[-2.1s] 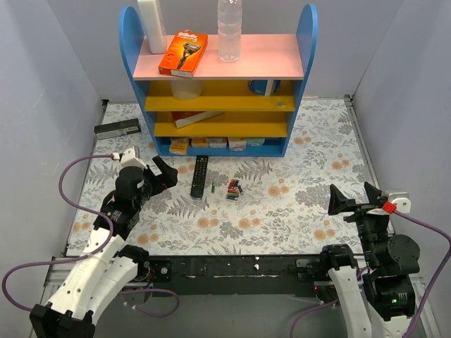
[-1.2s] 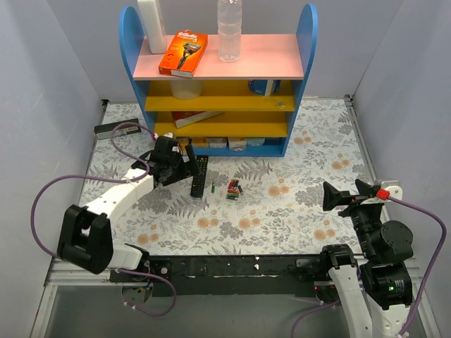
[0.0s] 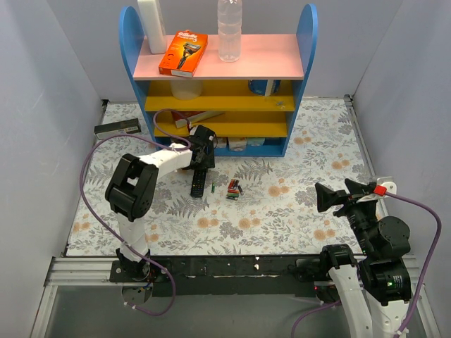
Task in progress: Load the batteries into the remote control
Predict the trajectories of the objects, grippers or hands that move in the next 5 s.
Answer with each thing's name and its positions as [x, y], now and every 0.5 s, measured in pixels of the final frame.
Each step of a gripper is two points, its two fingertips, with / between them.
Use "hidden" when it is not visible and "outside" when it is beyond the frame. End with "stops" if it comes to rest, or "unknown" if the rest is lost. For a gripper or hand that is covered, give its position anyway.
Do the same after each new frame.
black remote control: [199, 176] [195, 187] [203, 185] [223, 182] [243, 182] [245, 180] [245, 178] [243, 177] [241, 177] [221, 184] [195, 198]
black battery cover: hidden hidden hidden [225, 203] [243, 204] hidden hidden hidden hidden [213, 206] [206, 214]
robot's left gripper: [191, 168]/[207, 167] [189, 178]/[200, 177] [196, 174]/[206, 170] [220, 169]/[226, 166] [241, 167]/[246, 166] [242, 162]/[247, 162] [233, 161]/[243, 162] [234, 161]/[255, 160] [236, 168]/[248, 166] [226, 171]/[229, 170] [188, 191]/[190, 190]
robot's right gripper: [318, 182]/[345, 178] [308, 192]/[333, 185] [286, 199]/[304, 185] [270, 196]/[278, 188] [248, 200]/[250, 190] [239, 205]/[239, 192] [238, 202]/[239, 195] [235, 201]/[243, 194] [238, 199]/[247, 192] [235, 203]/[247, 193] [229, 197]/[239, 187]

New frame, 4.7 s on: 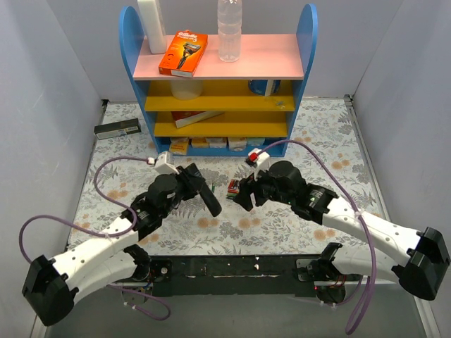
black remote control: [204, 190] [188, 205] [191, 206] [194, 206] [198, 205] [205, 200] [211, 195] stops
black battery cover: [213, 206] [200, 220] [201, 222] [203, 222] [206, 221] [210, 217] [214, 214] stops
robot's left gripper: [201, 179]/[204, 178] [185, 195]/[187, 194] [187, 198]/[189, 198] [192, 194]/[194, 193] [196, 194]/[198, 193] [205, 187]/[208, 187] [213, 184]/[216, 184] [214, 182]/[216, 182] stops
robot's right gripper: [233, 198]/[246, 187] [223, 193]/[231, 185] [216, 194]/[226, 188] [201, 200]/[209, 195] [203, 212]/[208, 198] [216, 223]/[214, 201] [217, 223]/[215, 199] [217, 223]/[215, 201] [217, 225]/[214, 204] [217, 219]/[215, 197] [217, 219]/[215, 197]

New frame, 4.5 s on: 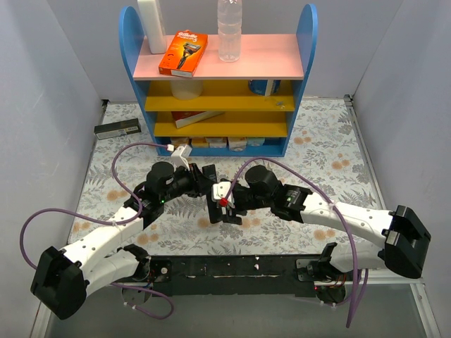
robot's right gripper: [216, 218]/[215, 196] [217, 219]/[216, 198] [218, 222]/[216, 201] [216, 221]/[215, 201] [215, 219]/[214, 205] [215, 217]/[214, 209] [217, 220]/[217, 214] [223, 229]/[223, 212] [219, 224]/[220, 203] [216, 222]/[217, 203] [215, 223]/[215, 206]

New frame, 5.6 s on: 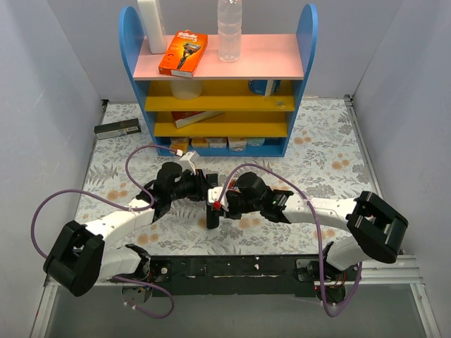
black remote control: [212, 201] [213, 201] [212, 190] [213, 189] [213, 191] [213, 192] [212, 192] [212, 193] [211, 194] [211, 195] [212, 190]
black battery cover: [213, 218] [213, 218] hidden [215, 206] [215, 209] [214, 210] [214, 211] [213, 211] [213, 212] [212, 213] hidden
robot's left gripper: [215, 190]/[218, 190] [216, 189]/[218, 190] [214, 178]/[216, 179] [215, 178]/[218, 178] [216, 180]/[219, 181] [217, 182]/[219, 183] [215, 183]/[218, 183] [215, 182]/[218, 182] [215, 183]/[218, 183] stops
robot's right gripper: [214, 215]/[214, 211] [214, 212]/[214, 211] [217, 224]/[217, 223] [220, 226]/[220, 207] [219, 222]/[219, 200] [217, 220]/[217, 198] [216, 223]/[216, 202] [215, 219]/[215, 198] [215, 221]/[214, 202] [214, 215]/[213, 206] [214, 213]/[214, 207]

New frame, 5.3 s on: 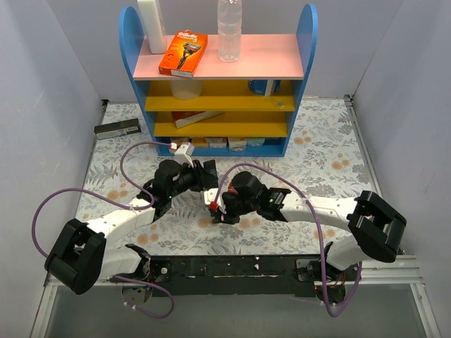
black remote control: [212, 187] [212, 183] [211, 187] [211, 189] [212, 191] [212, 193] [210, 189] [199, 191] [190, 200] [191, 208] [192, 209]
black battery cover: hidden [214, 203] [213, 206] [213, 207] [213, 209] [215, 224] [223, 258] stops
robot's left gripper: [214, 177]/[217, 177] [213, 171]/[216, 171] [214, 177]/[216, 178] [214, 178]/[217, 179] [215, 181]/[217, 181] [213, 183]/[216, 183] [212, 179]/[215, 179] [198, 178]/[201, 177] [187, 189]/[190, 189] [188, 197]/[190, 196] [190, 200]/[192, 198]
robot's right gripper: [212, 221]/[211, 216] [218, 220]/[219, 206] [217, 217]/[218, 195] [214, 214]/[214, 197] [214, 209]/[214, 202] [218, 214]/[218, 209] [226, 215]/[227, 209] [234, 200]/[242, 190] [232, 196]/[239, 190] [230, 196]/[232, 192] [231, 200]/[233, 197]

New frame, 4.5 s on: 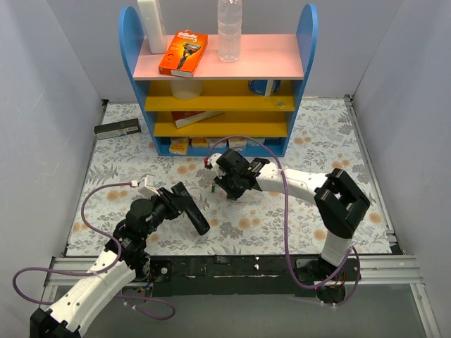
robot's right gripper: [230, 196]/[233, 192] [231, 200]/[233, 197] [235, 192]/[239, 188] [239, 184]/[246, 180] [234, 179]/[240, 177] [229, 196]/[235, 192] [228, 198]/[233, 194] [225, 196]/[229, 192] [225, 198]/[227, 195] [224, 202]/[226, 199] [227, 212]/[232, 202]

